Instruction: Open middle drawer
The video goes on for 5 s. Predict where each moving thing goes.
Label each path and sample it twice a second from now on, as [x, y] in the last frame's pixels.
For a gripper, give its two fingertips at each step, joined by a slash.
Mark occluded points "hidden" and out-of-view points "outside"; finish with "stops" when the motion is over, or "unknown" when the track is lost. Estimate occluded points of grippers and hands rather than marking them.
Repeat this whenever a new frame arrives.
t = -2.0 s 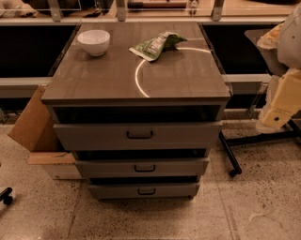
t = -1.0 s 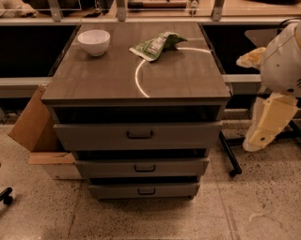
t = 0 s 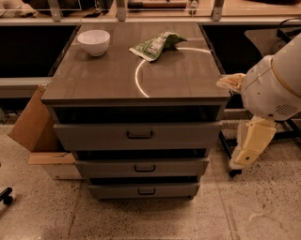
robot gripper: [217, 84]/[232, 166] [202, 109]/[218, 183] [187, 134]/[204, 199] [185, 137]/[203, 201] [183, 146]/[203, 205] [179, 154]/[198, 207] [177, 163]/[194, 212] [177, 162]/[193, 210] [176, 160]/[192, 205] [176, 157]/[191, 200] [176, 155]/[189, 198]

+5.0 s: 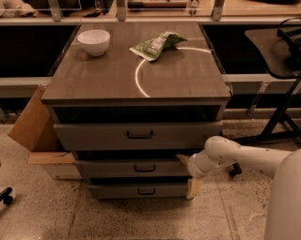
gray drawer with black handle: [142, 165] [142, 165] [142, 168] [142, 173] [142, 177] [142, 180] stops
robot gripper: [176, 155]/[189, 198] [175, 155]/[184, 193] [174, 162]/[180, 189] [174, 172]/[177, 188] [174, 181]/[176, 193] [173, 187]/[176, 199] [174, 190]/[176, 203] [173, 189]/[176, 202] [171, 187]/[176, 203] [170, 185]/[176, 204] [170, 184]/[179, 209]

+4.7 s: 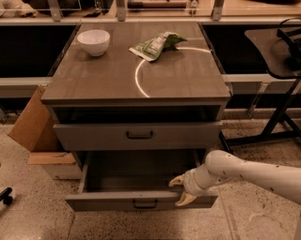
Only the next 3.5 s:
gray drawer with black handle: [142, 181] [142, 181] [142, 181] [142, 182] [142, 183] [142, 189] stops
robot gripper: [169, 185]/[176, 204] [171, 184]/[180, 211] [173, 183]/[185, 218] [174, 186]/[186, 220] [173, 194]/[179, 214] [175, 204]/[177, 214] [177, 205]/[179, 215] [178, 205]/[182, 215]

